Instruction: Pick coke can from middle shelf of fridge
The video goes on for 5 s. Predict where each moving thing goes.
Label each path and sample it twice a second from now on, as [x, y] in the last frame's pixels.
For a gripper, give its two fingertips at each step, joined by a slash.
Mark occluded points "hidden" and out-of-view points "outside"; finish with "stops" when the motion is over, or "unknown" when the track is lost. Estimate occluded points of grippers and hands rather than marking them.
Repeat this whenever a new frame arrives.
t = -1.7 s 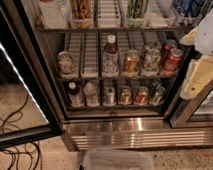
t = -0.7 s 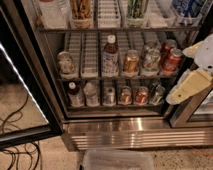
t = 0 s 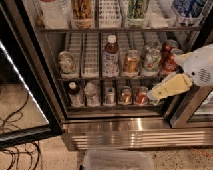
white robot gripper with yellow fingers: [149, 96]/[175, 59] [145, 96]/[173, 61] [143, 95]/[174, 65] [142, 95]/[176, 70] [140, 95]/[178, 74] [144, 88]/[177, 71] [148, 80]/[176, 68] [154, 75]/[177, 67] [157, 75]/[183, 67] [155, 76]/[181, 67] [157, 72]/[182, 65]

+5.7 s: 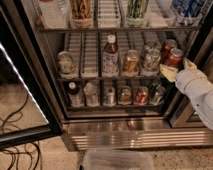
red Coca-Cola can: [172, 61] [172, 61] [171, 60] [171, 60] [171, 60] [171, 61] [171, 61] [171, 60] [171, 59] [171, 57] [170, 55]
white robot gripper with yellow fingers: [160, 66]/[185, 59] [160, 65]/[183, 58] [160, 65]/[182, 58] [160, 65]/[181, 58] [160, 64]/[181, 57] [160, 63]/[181, 56] [161, 61]/[181, 55] [162, 59]/[181, 53] [162, 57]/[182, 51] [162, 55]/[182, 49] [161, 52]/[181, 45]

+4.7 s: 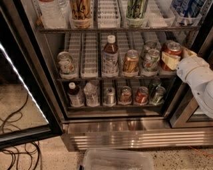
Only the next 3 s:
red Coca-Cola can: [171, 57] [170, 55] [166, 58] [162, 63] [161, 65] [155, 69] [142, 75]
red Coca-Cola can: [168, 52] hidden hidden hidden [172, 61] stops
white robot gripper with yellow fingers: [162, 54]/[183, 48] [161, 51]/[180, 44] [157, 54]/[176, 46] [153, 60]/[171, 51] [153, 62]/[171, 53] [147, 66]/[164, 57] [135, 72]/[152, 63]

